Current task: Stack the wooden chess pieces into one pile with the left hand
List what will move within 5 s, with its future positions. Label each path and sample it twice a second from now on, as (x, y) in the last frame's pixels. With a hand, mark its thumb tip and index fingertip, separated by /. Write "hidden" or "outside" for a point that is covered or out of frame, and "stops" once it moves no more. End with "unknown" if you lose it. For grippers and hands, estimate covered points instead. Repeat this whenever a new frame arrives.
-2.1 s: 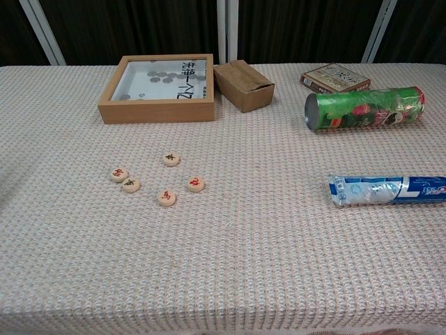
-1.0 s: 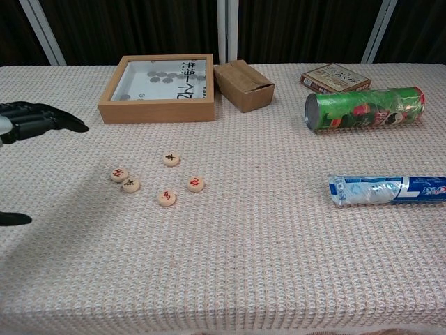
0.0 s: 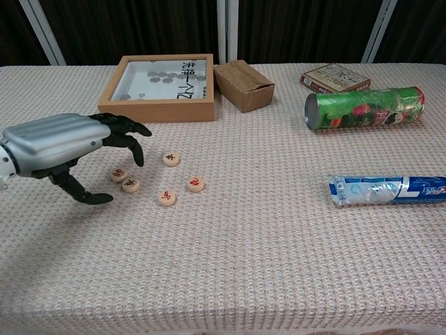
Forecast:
wooden chess piece with black character: (131, 185) (131, 185) (130, 186) (127, 183) (119, 173) (118, 173) (118, 172) (119, 172) (119, 172) hidden hidden
left robot hand: (112, 198)/(141, 165) (116, 198)/(137, 174) (121, 196)/(136, 178) (122, 190)/(133, 176) (115, 181)/(125, 165) (113, 181)/(123, 166) (112, 179)/(125, 162) (117, 185)/(136, 162) (138, 205)/(161, 177) (155, 213)/(177, 185) (159, 211)/(177, 187)

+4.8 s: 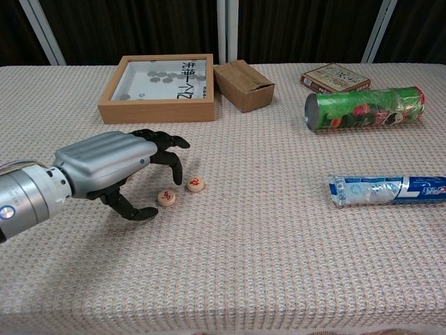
wooden chess piece with red character: (167, 198) (167, 198) (164, 202) (137, 178) (120, 165) (119, 168) (120, 169) hidden hidden hidden hidden
left robot hand: (157, 211)/(178, 184) (162, 210)/(174, 192) (160, 209)/(167, 195) (133, 186)/(141, 170) (116, 174)/(124, 157) (113, 177)/(124, 158) (119, 179)/(138, 152) (152, 188)/(178, 156) (181, 194)/(202, 168) (187, 195)/(201, 175) (189, 194)/(199, 179)

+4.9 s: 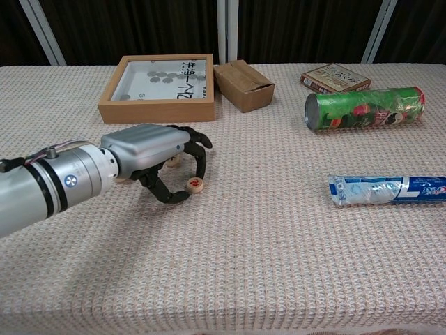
wooden chess piece with red character: (195, 185) (192, 185) (163, 171) (124, 164) (114, 167) (117, 166) stops
left robot hand: (189, 194)/(199, 179) (187, 194)/(196, 178) (159, 180)/(167, 164) (121, 173)/(129, 157) (111, 176)/(119, 160) (112, 175)/(124, 156) (109, 177)/(132, 138) (124, 181)/(146, 125) (136, 182)/(151, 125) stops

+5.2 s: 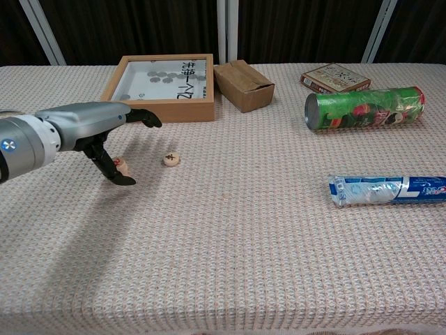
wooden chess piece with black character: (171, 159) (171, 159) (171, 159) (171, 159) (171, 160) (168, 147) (124, 143) (108, 156) (111, 158) stops
left robot hand: (135, 182)/(151, 127) (167, 181)/(187, 140) (169, 169)/(181, 146) (169, 167)/(176, 151) (171, 169)/(176, 155) (169, 156)/(174, 142) (124, 154)/(130, 138) (108, 167)/(114, 151) (111, 167)/(117, 152) (109, 165)/(117, 149) (100, 154)/(113, 131)

